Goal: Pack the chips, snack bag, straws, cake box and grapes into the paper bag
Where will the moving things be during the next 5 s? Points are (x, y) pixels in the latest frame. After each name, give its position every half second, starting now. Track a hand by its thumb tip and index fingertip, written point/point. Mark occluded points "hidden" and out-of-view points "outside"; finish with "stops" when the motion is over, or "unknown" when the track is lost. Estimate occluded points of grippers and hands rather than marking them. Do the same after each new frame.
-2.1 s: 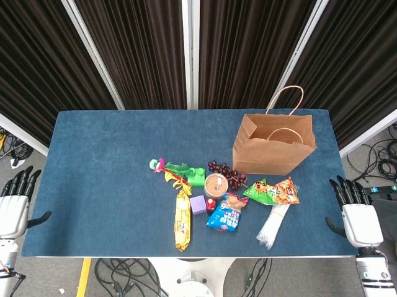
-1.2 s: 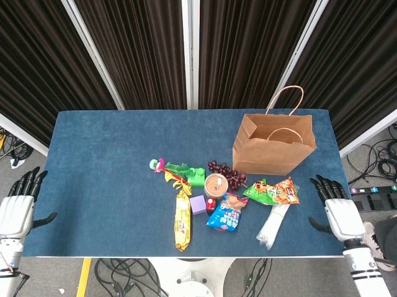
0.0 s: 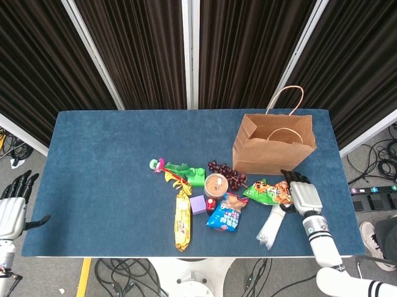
green and orange chip bag: (274, 192) (270, 194) (267, 186) (264, 166) (267, 127) (282, 106) (291, 117) (292, 129) (292, 134) (293, 139) (288, 143)
left robot hand: (50, 216)/(38, 174) (50, 218)/(40, 175) (51, 217)/(41, 174) (57, 216)/(47, 174) stops
right robot hand: (280, 205)/(281, 170) (275, 202)/(275, 184) (274, 196)/(276, 178) (275, 180)/(277, 160) (281, 146)/(284, 123) (297, 123)/(295, 101) (308, 129)/(303, 108) (309, 138)/(300, 119) (307, 142)/(296, 122) (308, 144)/(296, 121) (303, 131)/(296, 96)

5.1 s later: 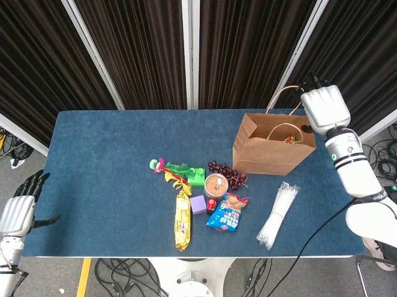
blue snack bag: (227, 213) (227, 213) (227, 213) (227, 213) (227, 213) (227, 213) (227, 217) (227, 220) (226, 221) (229, 217) (233, 208)
left robot hand: (60, 216)/(50, 173) (62, 216)/(53, 173) (60, 215)/(50, 173) (55, 214)/(45, 172) (51, 214)/(39, 173) (48, 214)/(35, 174) (46, 215)/(33, 175) stops
right robot hand: (302, 127)/(296, 90) (266, 115)/(266, 73) (243, 191)/(227, 161) (250, 223)/(233, 195) (245, 223)/(227, 193) (243, 222)/(224, 192) (242, 225)/(223, 197) (243, 226)/(225, 201) (242, 224)/(226, 201) (243, 218)/(230, 198) (248, 207)/(238, 189)

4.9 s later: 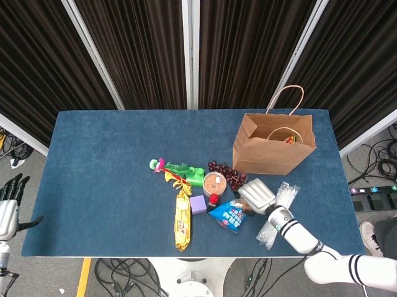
blue snack bag: (231, 214) (241, 184) (246, 125) (280, 93) (286, 123) (285, 127) (287, 130) hidden hidden hidden hidden
left robot hand: (43, 217)/(29, 177) (50, 215)/(38, 174) (49, 215)/(37, 174) (50, 213)/(38, 173) (50, 213)/(39, 173) (51, 214)/(39, 173) (50, 213)/(38, 173) (51, 212)/(39, 172) (51, 212)/(40, 171) (53, 212)/(42, 172) (54, 215)/(44, 174)
right robot hand: (246, 212)/(235, 195) (257, 184)/(250, 165) (262, 129)/(258, 105) (298, 99)/(293, 71) (299, 127)/(289, 105) (297, 129)/(287, 105) (295, 128)/(286, 98) (290, 110)/(279, 68) (241, 151)/(231, 108) (269, 222)/(245, 194) (294, 230)/(266, 202)

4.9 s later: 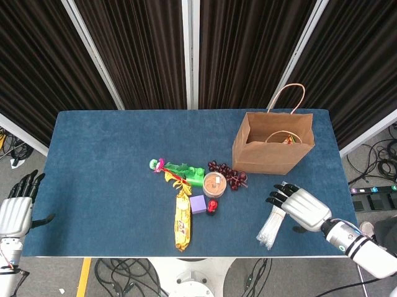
bundle of clear straws: (277, 215) (277, 215) (277, 215) (277, 215) (279, 212) (269, 193) (234, 150) (241, 116) (285, 97) (309, 99) (303, 112)
right robot hand: (293, 229)/(266, 200) (297, 235)/(268, 209) (293, 229)/(268, 202) (286, 223)/(268, 203) (283, 218)/(270, 202) (272, 199)/(261, 181) (237, 160)/(228, 139) (245, 127)/(234, 100) (279, 112)/(268, 86) (294, 115)/(284, 93) (295, 122)/(286, 100)

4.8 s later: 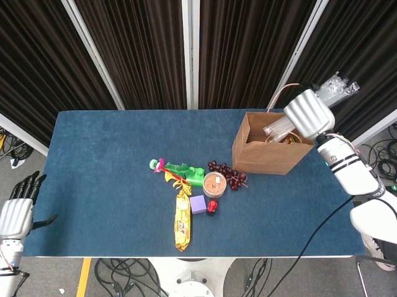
bundle of clear straws: (310, 108) (291, 118) (272, 126) (260, 131) hidden (260, 131) stops
left robot hand: (56, 215)/(46, 175) (55, 215)/(45, 175) (55, 215)/(44, 174) (55, 215)/(44, 174) (54, 215)/(42, 174) (54, 216)/(42, 175) (52, 216)/(41, 176) (48, 217)/(36, 177) stops
right robot hand: (297, 122)/(287, 101) (292, 123)/(283, 99) (283, 118)/(276, 90) (254, 122)/(249, 89) (218, 162)/(208, 133) (227, 201)/(211, 176) (235, 203)/(214, 175) (226, 198)/(205, 171) (222, 198)/(200, 173) (222, 198)/(202, 174) (222, 197)/(204, 174)

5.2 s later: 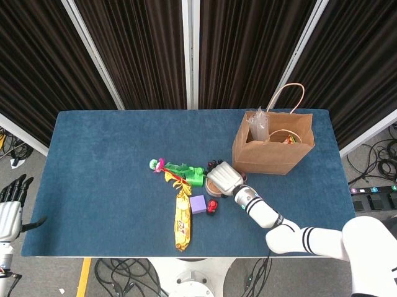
round brown cake box: (216, 184) (207, 174) (190, 132) (251, 93) (293, 106) (300, 113) (296, 124) (296, 128) (282, 139) stops
left robot hand: (47, 217)/(34, 178) (48, 216)/(35, 176) (49, 215)/(36, 175) (54, 215)/(43, 174) (57, 216)/(48, 175) (56, 216)/(47, 176) (56, 216)/(47, 176) (57, 216)/(48, 176) (58, 217)/(48, 176) (58, 215)/(48, 174) (56, 215)/(45, 174)
right robot hand: (222, 196)/(204, 173) (214, 186)/(194, 163) (199, 150)/(177, 118) (256, 115)/(244, 74) (295, 125)/(293, 87) (301, 131)/(303, 94) (301, 141)/(298, 104) (300, 145)/(295, 108) (299, 138)/(295, 99) (271, 121)/(270, 79) (230, 166)/(215, 135)

